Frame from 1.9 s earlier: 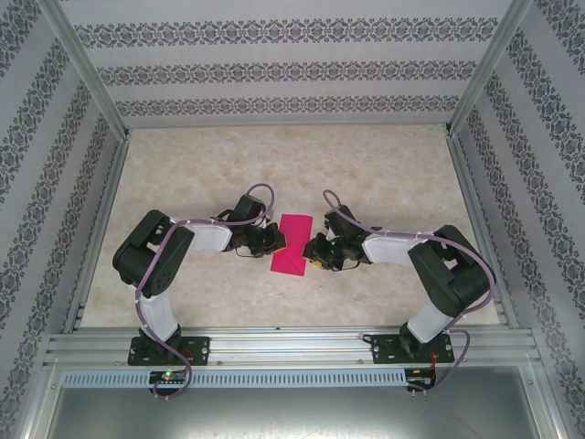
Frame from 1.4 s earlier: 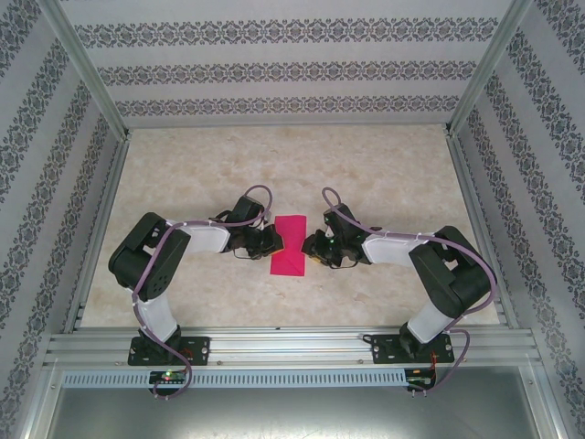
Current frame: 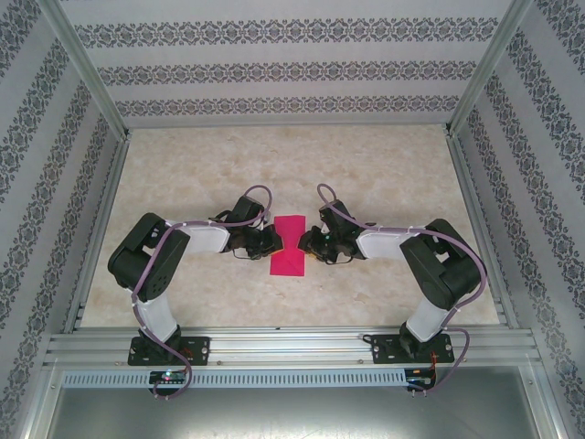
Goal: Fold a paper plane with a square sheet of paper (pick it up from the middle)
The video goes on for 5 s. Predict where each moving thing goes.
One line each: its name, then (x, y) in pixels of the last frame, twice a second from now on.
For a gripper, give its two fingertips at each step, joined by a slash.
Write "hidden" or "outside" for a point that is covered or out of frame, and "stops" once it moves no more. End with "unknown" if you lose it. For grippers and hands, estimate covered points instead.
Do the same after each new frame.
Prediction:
red sheet of paper: (289, 245) (288, 245) (286, 244) (308, 232) (335, 216) (327, 228) (307, 248) (305, 252) (302, 253) (298, 257) (298, 257)
robot's left gripper: (282, 249)/(283, 248) (279, 249)/(280, 248) (276, 249)/(277, 249) (275, 246)/(277, 245) (244, 226)/(250, 224) (211, 231)/(223, 225) (189, 236)/(202, 228) (232, 237)/(245, 232) (270, 234)/(279, 231) (283, 236)/(288, 234) (283, 239)/(288, 237)
robot's right gripper: (299, 248)/(305, 252) (293, 249)/(300, 254) (289, 247)/(296, 252) (292, 251)/(294, 252) (323, 224)/(323, 224) (337, 234)/(339, 233) (277, 253)/(295, 249) (292, 258)/(294, 259) (282, 260)/(284, 262) (302, 249)/(308, 253) (317, 262)/(328, 268)

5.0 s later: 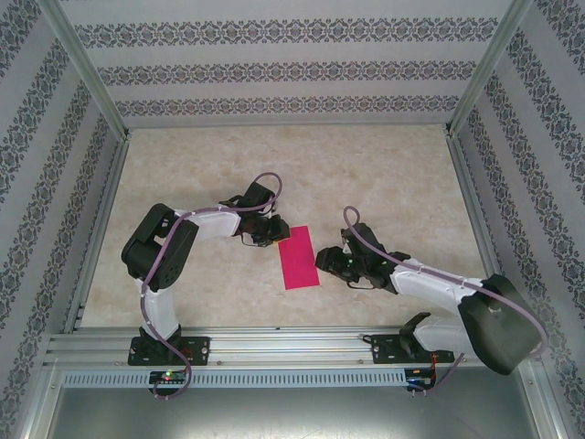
robot's left gripper: (283, 239)/(288, 237) (283, 239)/(288, 237) (283, 239)/(288, 237) (284, 239)/(289, 237) (284, 239)/(290, 237) (278, 229)/(288, 227) (280, 246)/(293, 247) (297, 274)/(311, 287) (295, 273)/(308, 290) (301, 276)/(303, 279) (301, 275)/(301, 276)
robot's right gripper: (317, 262)/(328, 267) (311, 266)/(321, 271) (306, 264)/(314, 268) (303, 257)/(310, 262) (302, 253)/(305, 255) (305, 252)/(305, 252) (300, 246)/(304, 252) (303, 246)/(306, 249) (302, 247)/(303, 248) (304, 247)/(305, 249) (307, 245)/(311, 250)

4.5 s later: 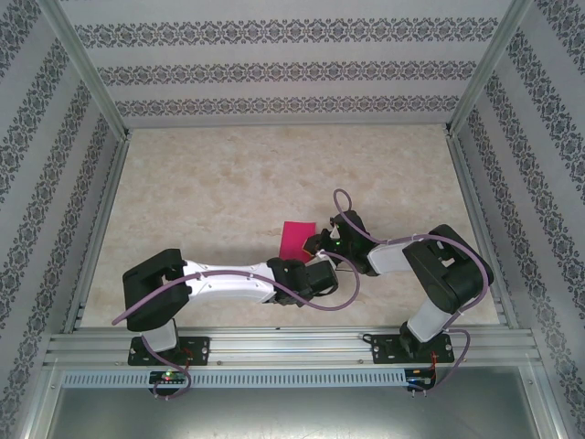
robot's left gripper: (301, 276)/(303, 279) (301, 275)/(302, 276) (297, 270)/(297, 270) (298, 271)/(298, 271) (298, 270)/(298, 270) (291, 265)/(292, 266) (290, 258)/(291, 258) (288, 260)/(289, 260) stops
robot's right gripper: (303, 247)/(305, 249) (307, 245)/(311, 250) (323, 241)/(327, 243) (306, 236)/(308, 237) (303, 244)/(305, 244) stops

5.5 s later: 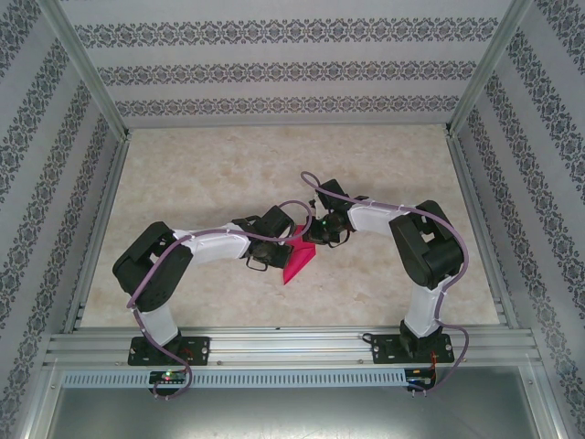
robot's right gripper: (305, 240)/(306, 241) (306, 230)/(310, 232) (326, 240)/(328, 241) (327, 248)/(327, 248) (318, 254)/(319, 254) (316, 257)/(316, 257) (296, 272)/(296, 272) (305, 228)/(305, 228) (304, 239)/(304, 239) stops

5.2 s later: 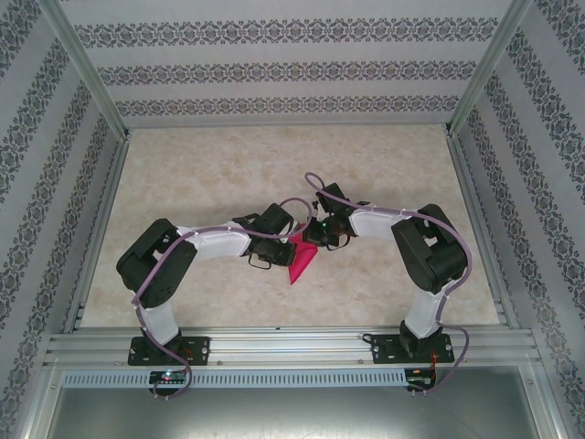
robot's right gripper: (305, 240)/(305, 240) (305, 241)/(306, 241) (305, 241)/(305, 241) (303, 240)/(303, 240) (305, 231)/(307, 232) (294, 270)/(294, 270) (284, 273)/(284, 273) (284, 278)/(284, 278) (286, 270)/(286, 270) (294, 266)/(294, 266) (296, 266)/(296, 266)

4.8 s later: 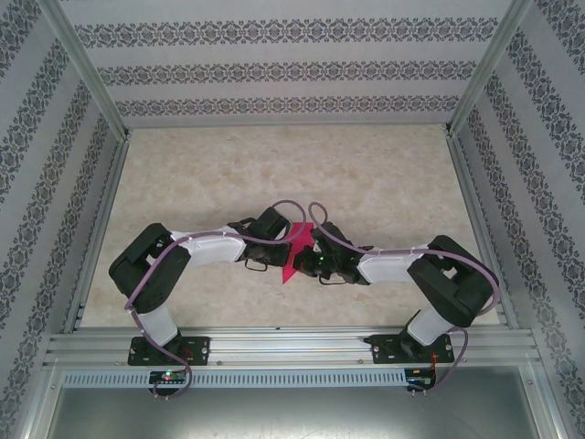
robot's right gripper: (294, 265)/(294, 265) (302, 256)/(302, 256) (305, 260)/(305, 261) (293, 256)/(293, 256) (299, 264)/(299, 264) (303, 245)/(303, 245) (304, 252)/(304, 252) (306, 243)/(306, 243) (307, 246)/(307, 246) (308, 237)/(308, 237) (304, 233)/(304, 233)

